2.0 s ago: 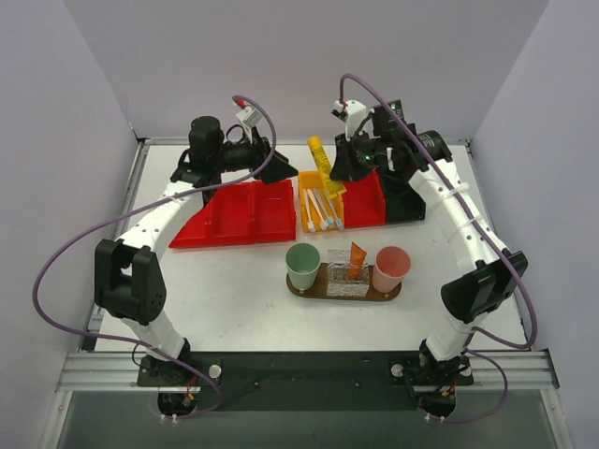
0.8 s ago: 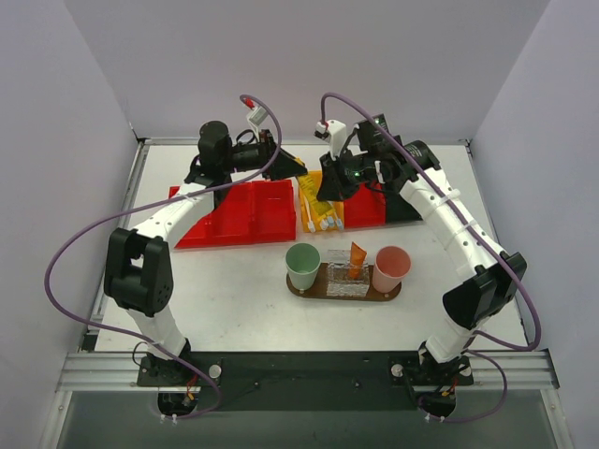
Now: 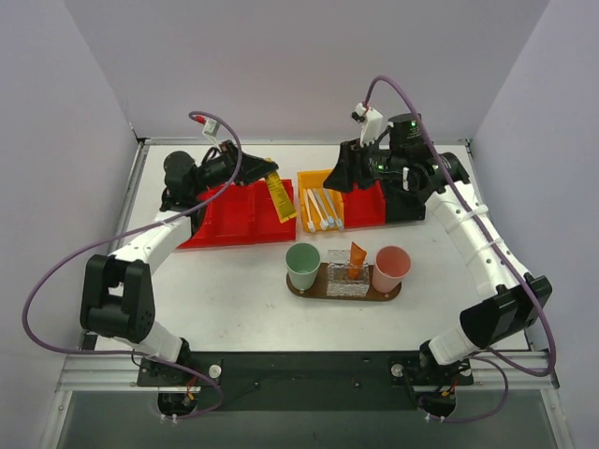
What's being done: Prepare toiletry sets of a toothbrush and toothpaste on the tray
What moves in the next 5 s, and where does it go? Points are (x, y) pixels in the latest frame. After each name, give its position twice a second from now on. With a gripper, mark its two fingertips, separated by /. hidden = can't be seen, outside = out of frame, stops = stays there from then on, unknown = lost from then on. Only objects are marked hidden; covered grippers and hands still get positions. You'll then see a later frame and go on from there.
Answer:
yellow toothpaste tube: (279, 193) (271, 181) (266, 176) (264, 176) (266, 177) (271, 178) (277, 178) (286, 180) (298, 187) (308, 197) (324, 210)
robot's left gripper: (274, 163)/(277, 164) (258, 148)/(259, 146) (251, 148)/(252, 144) (250, 152)/(251, 148) (250, 150)/(250, 146) (250, 152)/(251, 149) (257, 162)/(259, 160) (265, 167)/(268, 167) (278, 182)/(280, 184) (286, 190)/(288, 194) (287, 192)/(290, 198)
robot's right gripper: (324, 185)/(334, 181) (301, 188)/(308, 189) (286, 190)/(291, 193) (279, 190)/(282, 192) (279, 192)/(280, 193) (283, 192)/(283, 192) (296, 188)/(296, 188) (304, 181)/(304, 181) (320, 182)/(320, 182) (329, 193)/(329, 193) (336, 192)/(336, 192)

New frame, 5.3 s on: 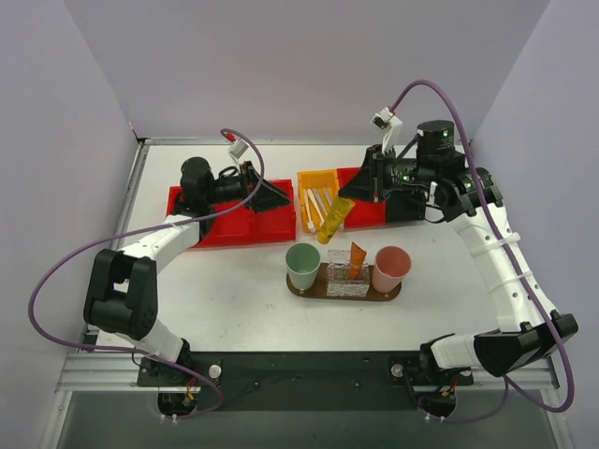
yellow toothpaste tube: (335, 219) (339, 229) (341, 238) (342, 242) (343, 244) stops
robot's right gripper: (339, 193)/(339, 193) (340, 205)/(340, 205) (340, 216)/(340, 216) (341, 220)/(341, 220) (341, 223)/(341, 223) stops

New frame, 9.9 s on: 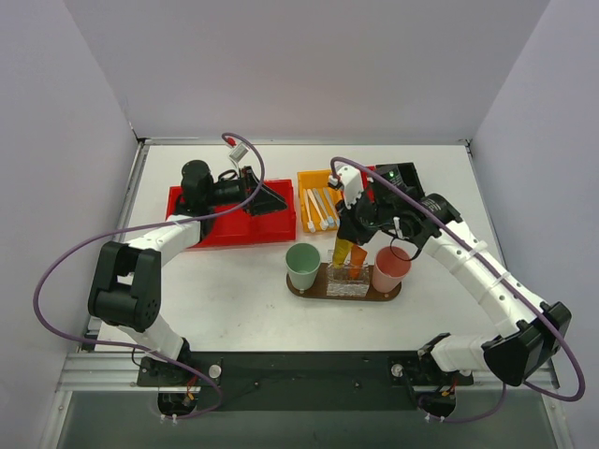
robot's left gripper: (285, 200)/(288, 205) (284, 202)/(288, 207) (284, 202)/(287, 208) (283, 203)/(285, 209) (282, 203)/(285, 209) (281, 199)/(286, 206) (273, 170)/(286, 185) (256, 189)/(272, 199) (237, 182)/(256, 191) (233, 184)/(252, 192) (231, 186)/(250, 194)
robot's right gripper: (338, 236)/(338, 236) (338, 240)/(338, 240) (337, 245)/(337, 245) (334, 245)/(334, 245) (334, 246)/(336, 243) (334, 240)/(344, 227) (351, 185)/(362, 179) (332, 179)/(342, 175) (316, 201)/(325, 197) (313, 214)/(320, 210) (313, 213)/(319, 210)

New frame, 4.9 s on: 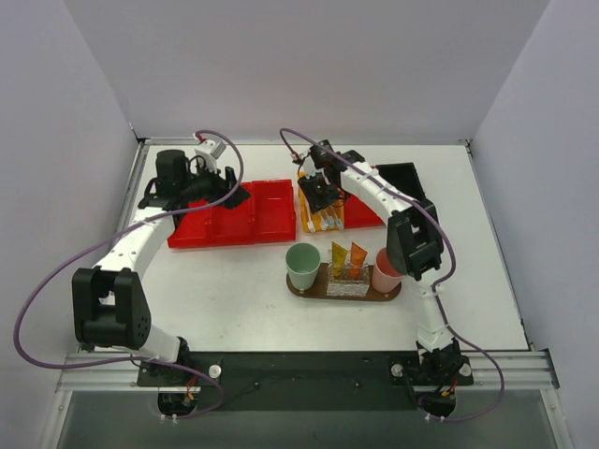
white toothbrush: (316, 210) (316, 210) (317, 209) (317, 208) (316, 202) (324, 193) (327, 171) (311, 190) (312, 195) (313, 200) (313, 205)
robot's left gripper: (232, 186)/(250, 194) (231, 186)/(249, 194) (230, 187)/(248, 194) (229, 187)/(247, 194) (230, 188)/(248, 195) (232, 185)/(249, 194) (267, 160)/(281, 187) (283, 162)/(290, 196) (296, 168)/(298, 200) (298, 195)/(298, 198) (299, 199)/(299, 203)
robot's right gripper: (313, 212)/(319, 209) (314, 216)/(320, 213) (317, 216)/(320, 215) (319, 216)/(319, 216) (320, 209)/(320, 209) (327, 201)/(327, 201) (332, 179)/(333, 179) (317, 198)/(318, 198) (312, 206)/(312, 206) (312, 207)/(312, 207) (311, 202)/(319, 198)

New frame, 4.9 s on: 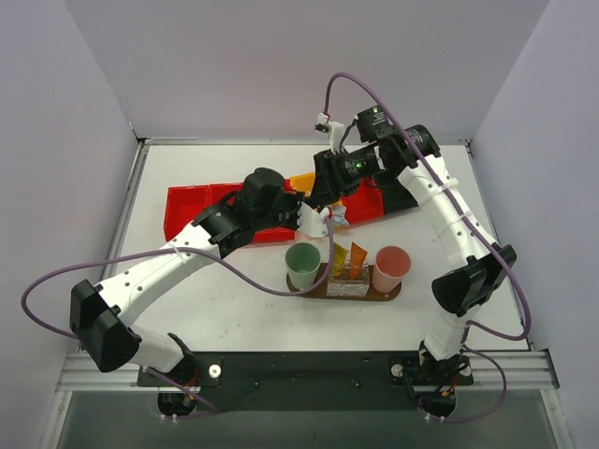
white toothbrush: (314, 205) (308, 198) (300, 174) (312, 182) (315, 187) (317, 186) (319, 188) (326, 197) (344, 235) (344, 252) (339, 260)
robot's left gripper: (299, 198)/(299, 202) (294, 198)/(295, 202) (306, 193)/(308, 196) (323, 213)/(323, 216) (326, 218)/(326, 221) (330, 217)/(329, 220) (330, 218)/(329, 220) (317, 205)/(316, 224) (260, 173)/(267, 191) (244, 167)/(254, 182) (232, 166)/(243, 179)
robot's right gripper: (309, 207)/(317, 203) (351, 169)/(361, 166) (344, 200)/(352, 190) (326, 199)/(332, 189) (319, 197)/(324, 187) (309, 197)/(312, 190) (308, 196)/(308, 196) (321, 196)/(321, 196) (338, 237)/(338, 237) (339, 252)/(339, 252) (334, 260)/(334, 260)

